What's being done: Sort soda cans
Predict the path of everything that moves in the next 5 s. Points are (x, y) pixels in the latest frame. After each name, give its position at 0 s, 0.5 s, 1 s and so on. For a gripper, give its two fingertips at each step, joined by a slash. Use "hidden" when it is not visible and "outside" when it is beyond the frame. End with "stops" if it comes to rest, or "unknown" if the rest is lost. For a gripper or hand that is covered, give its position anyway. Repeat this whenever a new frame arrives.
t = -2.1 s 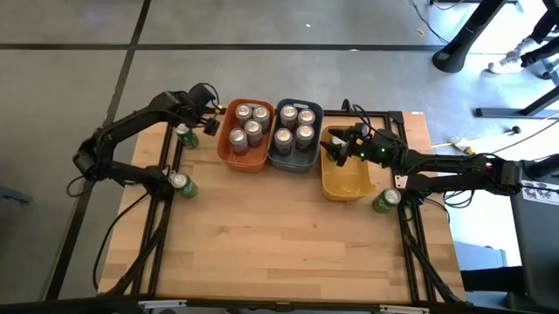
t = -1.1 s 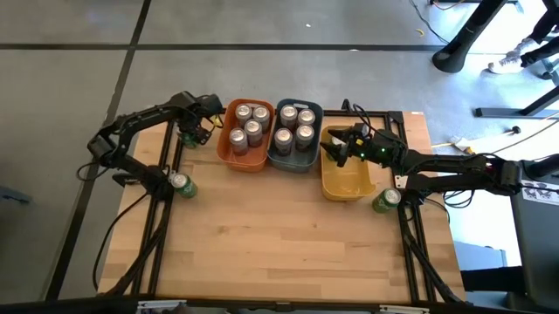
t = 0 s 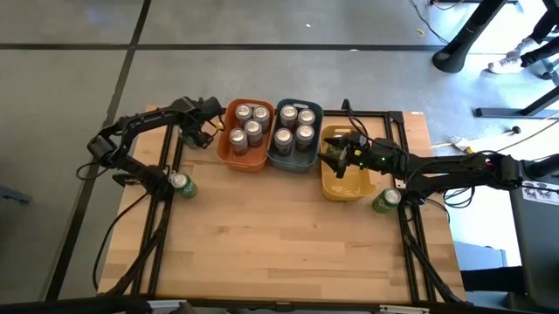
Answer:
green soda can: (190, 138) (193, 142) (202, 149) (203, 150) hidden (207, 154) (233, 188) (264, 214) (272, 211) stops
green soda can: (336, 147) (336, 147) (336, 147) (336, 147) (336, 147) (337, 147) (338, 147) (338, 147) (337, 148) (339, 154) (338, 158)
yellow plastic bin: (348, 163) (348, 163) (348, 163) (348, 163) (348, 163) (348, 163) (347, 163) (346, 163) (343, 163) (339, 167) (337, 170)
robot's left gripper: (182, 126)/(197, 139) (184, 133)/(198, 146) (197, 143)/(211, 155) (197, 143)/(206, 153) (194, 135)/(204, 146) (200, 144)/(208, 157) (230, 177)/(233, 194) (262, 203)/(262, 220) (271, 201)/(272, 218) stops
robot's right gripper: (317, 153)/(324, 139) (317, 153)/(324, 139) (317, 153)/(324, 139) (317, 153)/(324, 140) (317, 153)/(324, 139) (314, 164)/(318, 147) (316, 189)/(318, 169) (305, 210)/(308, 189) (290, 207)/(292, 199) (286, 211)/(286, 208) (281, 213)/(282, 211)

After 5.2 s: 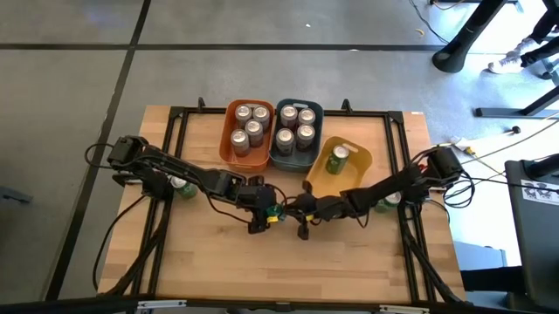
green soda can: (273, 212) (270, 213) (269, 212) (267, 212) (260, 212) (259, 211) (259, 214) (263, 216) (267, 214) hidden hidden
green soda can: (337, 160) (338, 160) (342, 156) (345, 153) (346, 151) (351, 142) stops
yellow plastic bin: (336, 171) (335, 173) (339, 170) (342, 168) (343, 166) (349, 158) stops
robot's left gripper: (271, 201)/(271, 218) (267, 202)/(267, 218) (263, 201)/(264, 218) (262, 202)/(263, 218) (255, 201)/(256, 218) (254, 201)/(256, 218) (256, 202)/(257, 219) (264, 204)/(264, 221) (268, 201)/(269, 218) (272, 203)/(273, 219) (274, 201)/(276, 220)
robot's right gripper: (280, 212)/(280, 210) (281, 219)/(281, 217) (282, 199)/(283, 197) (285, 213)/(285, 211) (289, 233)/(289, 231) (302, 218)/(302, 216) (283, 220)/(283, 218) (273, 220)/(273, 220) stops

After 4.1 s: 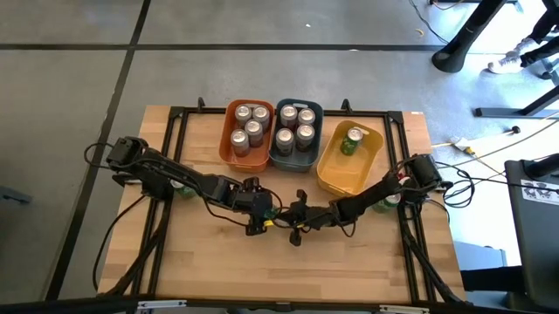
robot's left gripper: (268, 201)/(269, 218) (274, 203)/(275, 219) (274, 201)/(276, 221) (272, 201)/(273, 221) (270, 200)/(272, 220) (271, 199)/(271, 219) (256, 191)/(257, 213) (247, 181)/(246, 204) (236, 180)/(234, 204) (229, 179)/(226, 202) (226, 179)/(223, 201)
robot's right gripper: (276, 215)/(276, 215) (276, 217)/(276, 217) (274, 217)/(274, 217) (274, 217)/(274, 217) (273, 222)/(275, 215) (273, 223)/(275, 211) (273, 217)/(276, 205) (271, 208)/(275, 196) (257, 198)/(264, 183) (249, 206)/(255, 191) (248, 204)/(256, 188)

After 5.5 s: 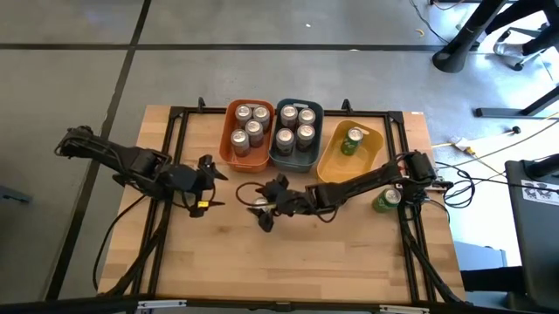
green soda can: (261, 209) (261, 209) (260, 208) (260, 208) (260, 208) (259, 208) (271, 195) (288, 179) (314, 168) (340, 156) (348, 157)
yellow plastic bin: (349, 158) (349, 158) (349, 158) (349, 158) (349, 158) (349, 158) (349, 158) (350, 158) (355, 157) (359, 157) (361, 157)
robot's right gripper: (247, 209)/(255, 191) (252, 210)/(258, 194) (252, 212)/(258, 196) (252, 210)/(259, 194) (249, 211)/(256, 194) (251, 214)/(260, 195) (252, 206)/(260, 191) (283, 177)/(295, 164) (311, 165)/(326, 155) (331, 153)/(347, 144) (343, 156)/(359, 152)

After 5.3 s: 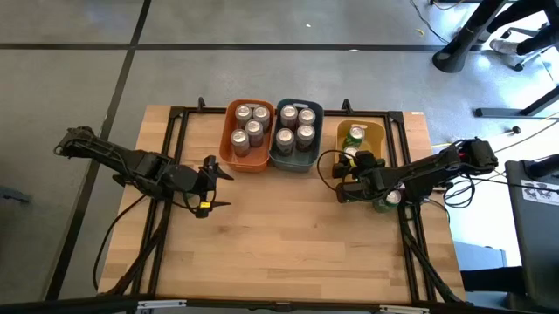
green soda can: (183, 185) (183, 185) (183, 185) (183, 185) (183, 185) (183, 185) hidden hidden (211, 196) (232, 205) hidden
robot's left gripper: (234, 181)/(231, 203) (234, 181)/(231, 203) (233, 181)/(231, 203) (234, 181)/(231, 203) (224, 172)/(224, 194) (189, 170)/(192, 191) (177, 172)/(180, 191) (185, 178)/(187, 196) (201, 181)/(203, 197) (229, 190)/(229, 207) (251, 196)/(249, 213)
robot's right gripper: (341, 155)/(357, 153) (337, 153)/(356, 150) (333, 155)/(353, 147) (315, 159)/(333, 147) (284, 178)/(297, 161) (281, 180)/(295, 163) (280, 178)/(295, 162) (280, 177)/(294, 162) (283, 195)/(293, 175) (287, 217)/(295, 195) (287, 217)/(295, 195)

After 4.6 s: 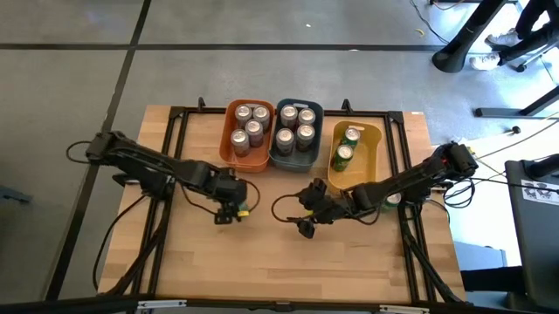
green soda can: (238, 207) hidden hidden hidden (252, 208) (252, 208) (253, 206) (254, 206) (279, 186) (311, 165) (344, 160)
robot's left gripper: (235, 192)/(234, 209) (253, 197)/(250, 213) (255, 196)/(251, 215) (251, 193)/(246, 213) (232, 187)/(228, 208) (237, 196)/(235, 215) (247, 192)/(246, 211) stops
robot's right gripper: (287, 217)/(295, 195) (288, 217)/(296, 195) (288, 217)/(296, 195) (288, 222)/(295, 200) (276, 224)/(281, 202) (254, 211)/(260, 189) (244, 212)/(251, 191) (244, 211)/(252, 191) (249, 202)/(256, 186) (306, 158)/(320, 146) (335, 158)/(350, 151)

